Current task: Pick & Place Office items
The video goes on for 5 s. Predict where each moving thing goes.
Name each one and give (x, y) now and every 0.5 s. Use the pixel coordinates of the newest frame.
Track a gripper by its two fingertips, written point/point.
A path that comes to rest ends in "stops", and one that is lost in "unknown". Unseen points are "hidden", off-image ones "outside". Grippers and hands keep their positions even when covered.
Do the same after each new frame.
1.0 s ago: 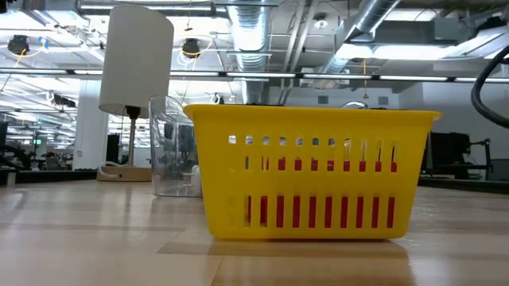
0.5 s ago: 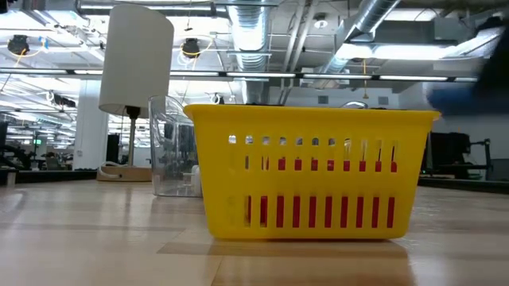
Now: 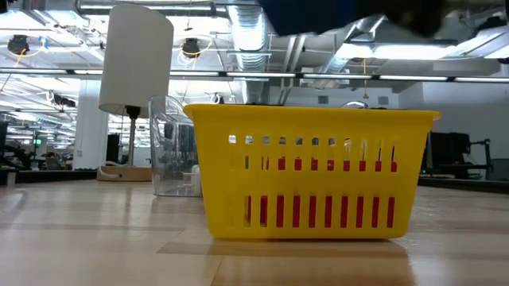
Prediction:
blue office item: (312, 11) (302, 149) (293, 160) stops
robot's left gripper: outside outside outside (34, 10)/outside (141, 37)/(115, 16) (118, 64)/(96, 47) (127, 74)/(114, 64) (130, 84)/(117, 76) (130, 92)/(117, 84) stops
robot's right gripper: outside/(321, 25) (287, 126)/(302, 138) (267, 124)/(292, 146) (399, 3)/(412, 52) (424, 3)/(438, 45) outside/(481, 7) outside/(434, 14) outside/(281, 24) outside/(218, 15) (342, 46)/(326, 61) (404, 87)/(383, 96)

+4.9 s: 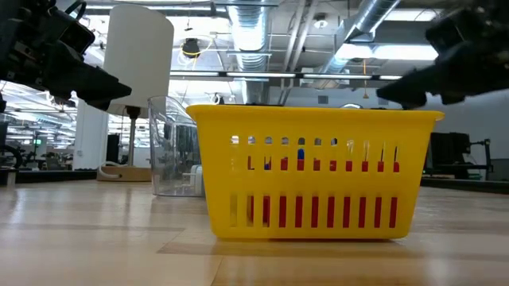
robot's left gripper: (130, 92)/(117, 84) (130, 91)/(117, 84) (130, 90)/(117, 82) (131, 87)/(118, 79) (130, 86)/(117, 77) (126, 49)/(113, 37) (130, 52)/(116, 41) (132, 66)/(119, 56) (133, 72)/(120, 62) stops
robot's right gripper: (396, 81)/(376, 90) (419, 98)/(398, 105) (414, 60)/(396, 73) stops

